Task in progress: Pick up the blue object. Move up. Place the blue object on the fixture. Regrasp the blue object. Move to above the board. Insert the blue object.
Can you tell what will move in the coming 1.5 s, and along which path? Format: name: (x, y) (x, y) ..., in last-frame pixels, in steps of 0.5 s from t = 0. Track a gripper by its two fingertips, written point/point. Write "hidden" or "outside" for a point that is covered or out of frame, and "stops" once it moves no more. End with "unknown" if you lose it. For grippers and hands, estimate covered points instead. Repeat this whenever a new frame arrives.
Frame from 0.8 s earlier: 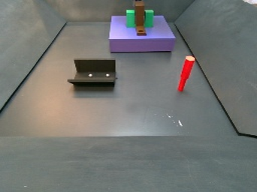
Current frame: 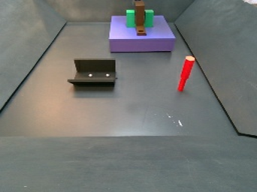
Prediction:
gripper: (131, 3)/(140, 2) outside outside (131, 4)/(140, 4)

